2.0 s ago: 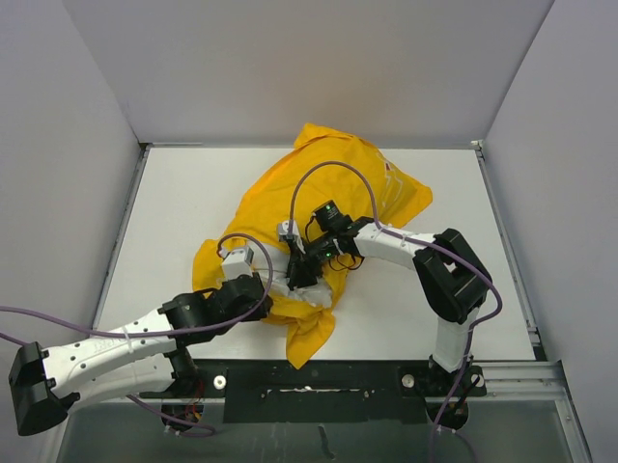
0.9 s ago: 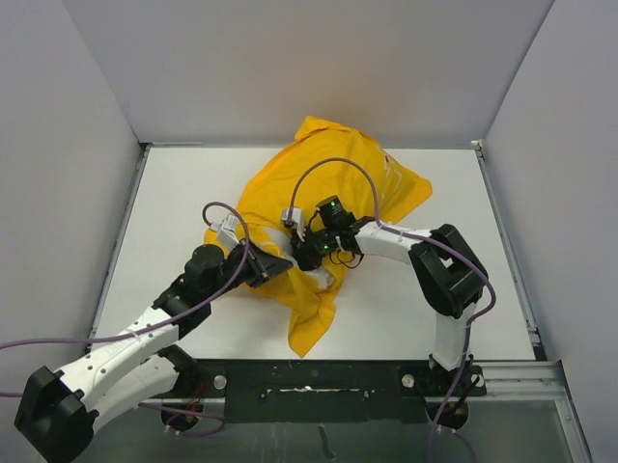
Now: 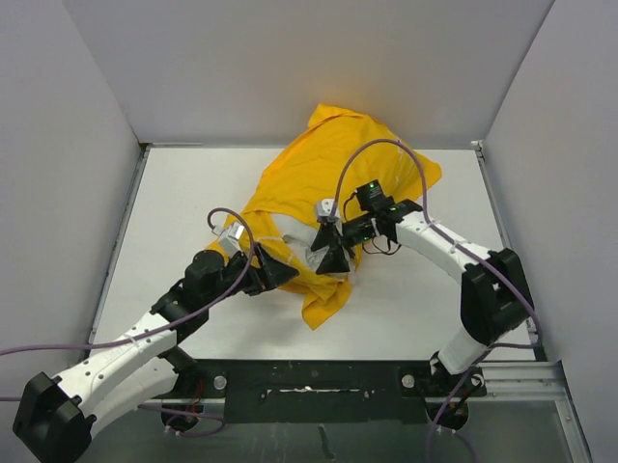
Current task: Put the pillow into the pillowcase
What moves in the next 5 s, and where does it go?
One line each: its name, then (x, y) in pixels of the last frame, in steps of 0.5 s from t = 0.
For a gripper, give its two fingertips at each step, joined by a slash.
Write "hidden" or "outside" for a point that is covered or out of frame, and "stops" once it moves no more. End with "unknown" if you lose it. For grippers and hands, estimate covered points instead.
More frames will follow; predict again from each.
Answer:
yellow pillowcase: (330, 201) (326, 202) (324, 203) (320, 202) (315, 201) (314, 201) (314, 201) (314, 201) (312, 201) (290, 210) (288, 212)
white pillow: (333, 193) (332, 194) (332, 195) (327, 193) (322, 191) (322, 192) (322, 192) (322, 192) (320, 193) (296, 201) (293, 205)
robot's left gripper: (279, 276)/(297, 271) (296, 279)/(317, 274) (307, 274)/(309, 273) (297, 280)/(302, 280) (278, 294)/(297, 290) (274, 272)/(284, 268) (273, 268)/(285, 265) (271, 285)/(286, 282) (287, 279)/(288, 279) (299, 285)/(300, 286) (273, 291)/(284, 299)
robot's right gripper: (316, 271)/(311, 250) (343, 274)/(336, 247) (336, 279)/(327, 254) (312, 255)/(311, 252) (300, 265)/(300, 263) (298, 262)/(298, 260) (297, 259)/(297, 257) (295, 259)/(295, 258) (293, 260)/(293, 258) (282, 269)/(283, 267) (298, 284)/(290, 261)

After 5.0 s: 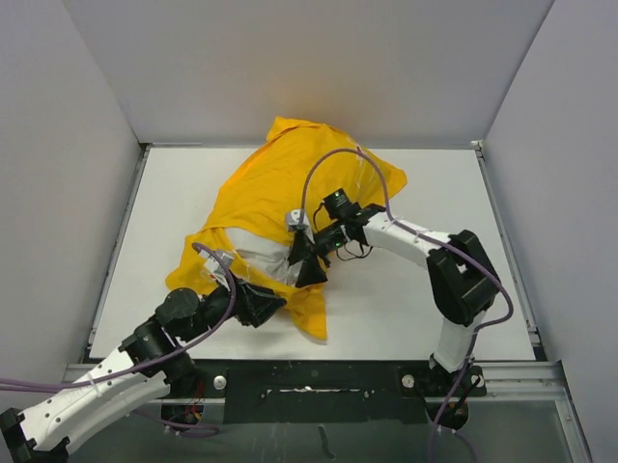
yellow pillowcase: (288, 212) (288, 212) (311, 220) (371, 240) (386, 246) (388, 247) (400, 246) (411, 246) (414, 245) (418, 245) (413, 244)
white pillow: (293, 205) (293, 205) (314, 214) (370, 238) (385, 243) (388, 244) (402, 243) (414, 242) (417, 241) stops
robot's left gripper: (274, 291)/(286, 299) (258, 274)/(278, 278) (245, 274)/(265, 271) (280, 261)/(291, 259) (287, 240)/(302, 239) (265, 241)/(279, 242) (273, 250)/(287, 249) (286, 247)/(299, 245) (304, 233)/(318, 233) (314, 236)/(315, 237) (312, 242)/(313, 242)
robot's right gripper: (295, 285)/(289, 264) (319, 254)/(318, 223) (317, 219)/(323, 208) (351, 240)/(352, 237) (377, 254)/(380, 239) (343, 260)/(336, 222) (310, 256)/(309, 249) (329, 250)/(329, 248) (330, 248)/(330, 246) (336, 244)/(336, 242) (337, 248)/(338, 246)

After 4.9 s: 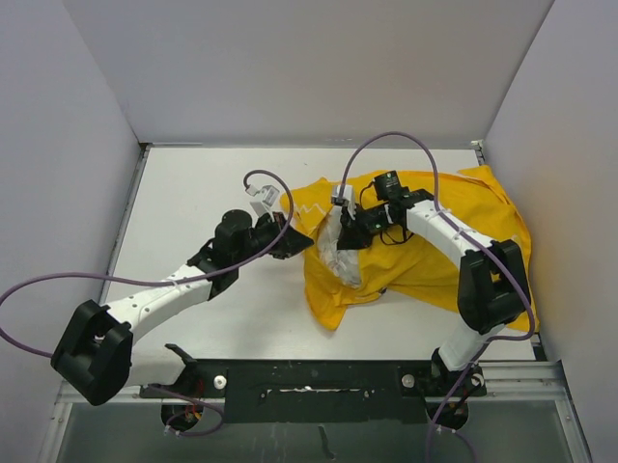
yellow pillowcase: (413, 244) (411, 242) (415, 238) (415, 237) (415, 234) (417, 230) stops
white pillow: (418, 239) (416, 237) (423, 234) (425, 233) (424, 231) (427, 227) (428, 224) stops
robot's left gripper: (312, 240)/(313, 241) (297, 247)/(298, 247) (296, 248)/(297, 248) (301, 254)/(309, 254) (315, 259)/(329, 260) (325, 254)/(326, 254) (342, 253)/(342, 253) (342, 253)/(342, 252) (349, 241)/(350, 241) (343, 241)/(343, 241) (359, 251)/(360, 251)
robot's right gripper: (337, 247)/(337, 245) (340, 249)/(341, 247) (344, 251)/(344, 249) (337, 257)/(337, 250) (343, 266)/(340, 249) (345, 265)/(345, 263) (350, 261)/(350, 256) (354, 241)/(354, 220) (342, 240)/(343, 238) (363, 245)/(363, 230) (351, 268)/(351, 266)

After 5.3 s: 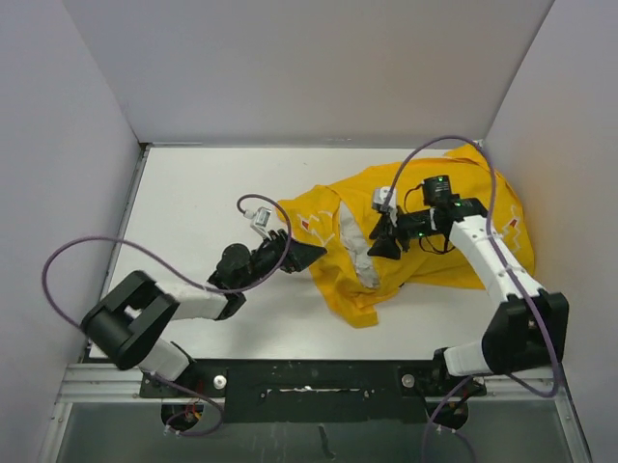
yellow pillowcase: (414, 227) (414, 227) (414, 227) (414, 227) (409, 227) (407, 227) (404, 228) (399, 235) (398, 242) (399, 244) (401, 246)
white pillow: (430, 223) (430, 223) (430, 223) (430, 223) (428, 223) (424, 223) (419, 225) (412, 232) (409, 239) stops
robot's left gripper: (316, 248)/(326, 249) (329, 278)/(339, 283) (347, 276)/(364, 279) (358, 279)/(359, 279) (375, 267)/(375, 268) (353, 257)/(353, 257) (343, 270)/(345, 270) (351, 261)/(352, 261) (330, 273)/(339, 279) (295, 228)/(311, 231) (317, 234)/(319, 234)
robot's right gripper: (366, 254)/(368, 238) (369, 274)/(369, 247) (364, 277)/(364, 267) (364, 266)/(365, 264) (356, 270)/(357, 268) (375, 262)/(379, 239) (366, 254)/(368, 250) (342, 258)/(342, 256) (360, 271)/(357, 257) (338, 243)/(342, 219) (339, 227)/(340, 226)

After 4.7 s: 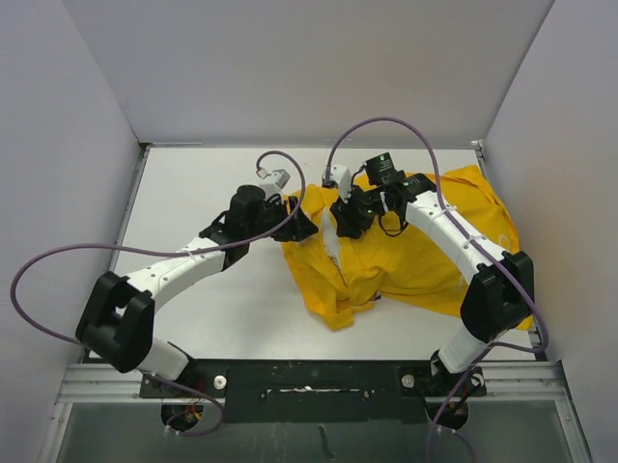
robot's left gripper: (305, 228)/(317, 229) (329, 222)/(330, 222) (333, 243)/(336, 242) (329, 235)/(339, 232) (283, 247)/(291, 249) (326, 277)/(330, 277) (332, 267)/(333, 267) (324, 268)/(332, 270) (297, 259)/(306, 262) (321, 254)/(323, 254) (336, 248)/(337, 249)
robot's right gripper: (338, 233)/(344, 222) (343, 229)/(344, 228) (346, 232)/(347, 231) (342, 240)/(343, 229) (357, 273)/(354, 241) (346, 259)/(346, 257) (337, 256)/(337, 254) (337, 270)/(337, 268) (349, 259)/(349, 256) stops

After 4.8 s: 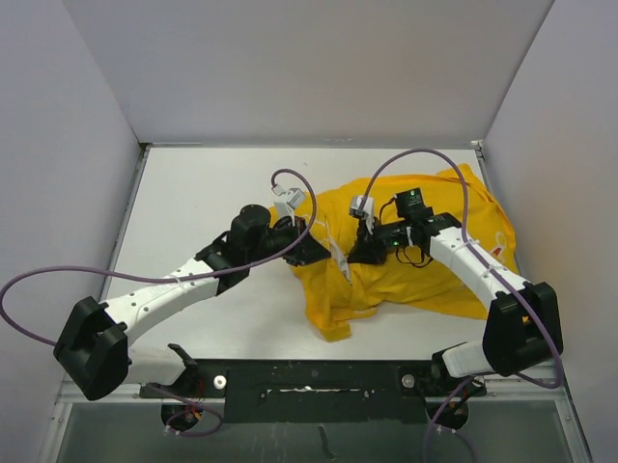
robot's left gripper: (330, 254)/(331, 254) (338, 250)/(343, 251) (298, 230)/(310, 232) (295, 252)/(309, 254) (301, 255)/(302, 256) (328, 251)/(329, 251) (283, 238)/(300, 240) (334, 252)/(345, 257) (313, 240)/(323, 243) (315, 242)/(325, 245) (320, 244)/(321, 244)
robot's right gripper: (348, 259)/(348, 257) (356, 255)/(357, 250) (368, 252)/(368, 242) (326, 259)/(325, 253) (332, 259)/(332, 258) (328, 259)/(330, 257) (347, 250)/(347, 232) (352, 253)/(352, 235) (349, 248)/(351, 241) (347, 249)/(349, 243) (345, 251)/(347, 246)

